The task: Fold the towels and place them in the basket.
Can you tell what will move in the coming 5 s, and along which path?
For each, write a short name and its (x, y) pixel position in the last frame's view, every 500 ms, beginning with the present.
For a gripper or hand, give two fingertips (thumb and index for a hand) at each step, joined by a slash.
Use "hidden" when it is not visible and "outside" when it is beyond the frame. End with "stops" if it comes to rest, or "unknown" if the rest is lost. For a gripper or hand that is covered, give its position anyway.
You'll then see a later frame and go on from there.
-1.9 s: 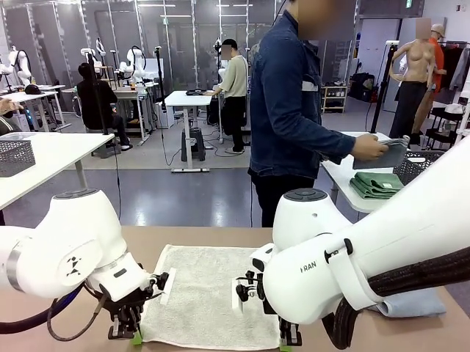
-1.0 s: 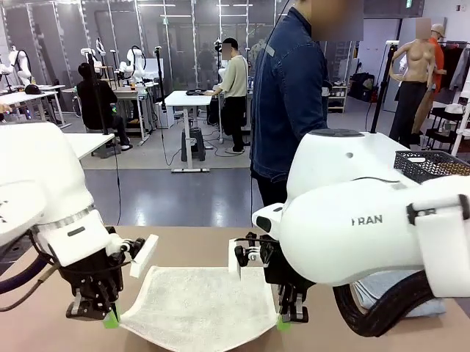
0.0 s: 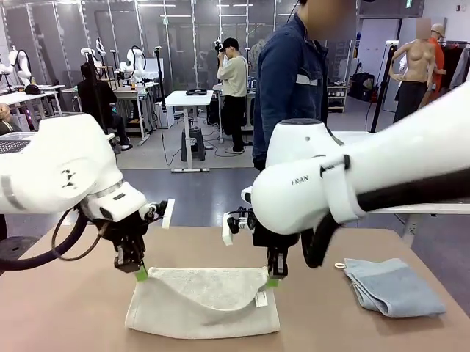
cream towel: (203, 304) (204, 295) stops
grey-blue towel: hidden (385, 178) (385, 178) (385, 178) (384, 178) (384, 178) (380, 173) (375, 166) (379, 148) (378, 132) (364, 144)
stack of green towels: hidden (380, 186) (380, 186) (380, 186) (380, 186) (380, 186) (375, 180) (370, 172) (373, 154) (373, 139) (361, 151)
dark grey plastic basket: (435, 176) (435, 176) (435, 174) (435, 172) hidden hidden hidden hidden (362, 149) stops
hand on the left: outside outside outside outside outside (376, 191)/(380, 202) (377, 179)/(379, 191) (379, 164)/(377, 177) (390, 139)/(383, 151) (388, 124)/(379, 131) (372, 138)/(366, 145)
robot's left gripper: (142, 280)/(143, 278) (152, 263)/(152, 262) (146, 262)/(146, 261) (148, 269)/(147, 253) (146, 264)/(145, 244) (143, 268)/(141, 247) (145, 259)/(144, 238) (115, 200)/(114, 181) (50, 132)/(54, 112) (13, 95)/(14, 72) (22, 102)/(24, 80)
robot's right gripper: (272, 285)/(272, 288) (266, 259)/(266, 260) (273, 261)/(273, 263) (271, 252)/(270, 267) (270, 241)/(268, 260) (273, 239)/(268, 261) (273, 239)/(266, 260) (288, 266)/(262, 276) (290, 283)/(259, 285) (289, 290)/(257, 291) (289, 290)/(257, 291)

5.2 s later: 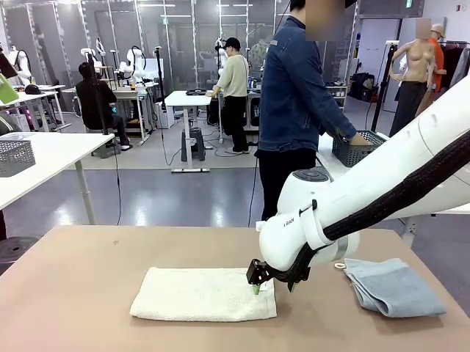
cream towel: (206, 295) (206, 295) (207, 294) (208, 294) (210, 294) (231, 292) (256, 288) (254, 290) stops
hand on the left: (371, 144)/(366, 150) (333, 168)/(329, 174) (296, 192)/(292, 199) (266, 211)/(263, 219) outside outside outside outside outside (172, 207)/(168, 212) outside
hand on the right: outside outside outside (349, 138)/(358, 139) outside outside outside (267, 203)/(272, 205) (276, 204)/(280, 206) (264, 207)/(267, 210) (269, 207)/(272, 210)
robot's right gripper: (289, 290)/(257, 291) (294, 294)/(260, 292) (278, 298)/(271, 297) (275, 294)/(267, 293) (271, 293)/(269, 293) (301, 274)/(299, 274) (296, 244)/(294, 244) (246, 265)/(244, 265) (237, 275)/(212, 277) (234, 274)/(206, 276) (231, 276)/(208, 277)

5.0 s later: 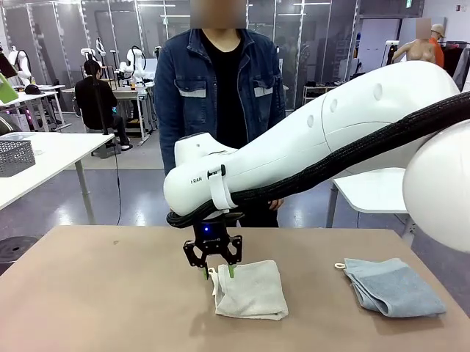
hand on the left: outside outside outside outside (228, 206)/(224, 212) (219, 208)/(217, 214) (217, 208)/(215, 214) (215, 208)/(212, 214) (213, 208)/(211, 214) (216, 208)/(213, 214) (217, 208)/(214, 215)
hand on the right: (269, 207)/(272, 210) (287, 208)/(289, 215) (301, 211)/(302, 218) (315, 213)/(316, 221) (308, 213)/(308, 221) (299, 209)/(300, 216) (297, 209)/(299, 216) (295, 210)/(297, 216) (293, 210)/(296, 216) (296, 208)/(299, 216) (297, 209)/(300, 217)
robot's right gripper: (231, 276)/(208, 277) (231, 276)/(208, 277) (231, 275)/(208, 277) (230, 266)/(207, 265) (279, 260)/(254, 252) (296, 279)/(276, 266) (290, 294)/(273, 280) (286, 298)/(269, 283) (275, 295)/(265, 285) (269, 290)/(265, 286) (265, 288)/(264, 286)

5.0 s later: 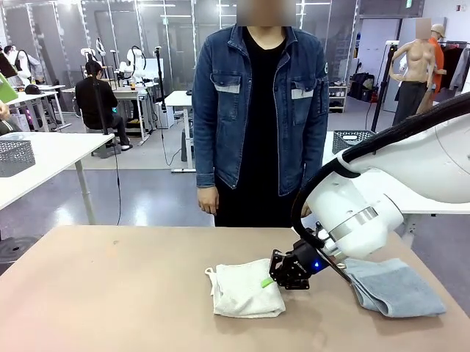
cream towel: (248, 289) (255, 289) (282, 282) (337, 266) (369, 263) (377, 272) (383, 280) stops
hand on the left: (217, 208)/(214, 215) (218, 209)/(216, 215) (219, 209)/(217, 216) (219, 209)/(217, 216) (219, 209)/(217, 216) (221, 209)/(219, 216) (224, 208)/(222, 216) (236, 210)/(234, 217) (251, 208)/(249, 217) (251, 208)/(249, 216) (246, 220)/(244, 226)
hand on the right: (297, 209)/(300, 217) (297, 209)/(299, 216) (297, 209)/(299, 216) (297, 210)/(298, 216) (297, 210)/(298, 216) (299, 211)/(300, 217) (303, 211)/(303, 219) (314, 213)/(314, 220) (320, 213)/(320, 219) stops
robot's right gripper: (265, 288)/(264, 286) (266, 288)/(264, 286) (287, 268)/(286, 267) (343, 246)/(341, 246) (374, 243)/(373, 243) (404, 258)/(390, 256) (421, 261)/(397, 260) (416, 264)/(392, 263) (417, 263)/(393, 262) (419, 260)/(395, 259) outside

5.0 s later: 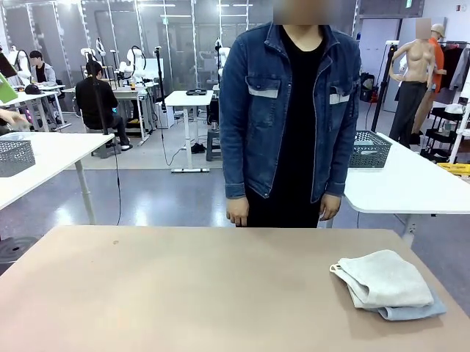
cream towel: (383, 280) (383, 280) (382, 281) (356, 216) (347, 170) (353, 156) (360, 148) stops
light blue towel with loop: (395, 291) (395, 291) (395, 291) (369, 214) (358, 165) (359, 154) (362, 150) stops
hand on the left: (246, 220)/(244, 226) (224, 223)/(220, 230) (199, 222)/(195, 230) outside outside outside (281, 206)/(288, 208) (291, 206)/(299, 208) (301, 208)/(309, 208) (312, 210)/(321, 210) (317, 216)/(326, 216)
hand on the right: (321, 213)/(320, 220) (352, 217)/(360, 224) (398, 279)/(430, 284) (363, 202)/(379, 198) (353, 157)/(360, 152) (353, 146)/(359, 143) (354, 142)/(360, 142) (352, 135)/(357, 134) (322, 127)/(325, 132) (243, 173)/(246, 178) outside

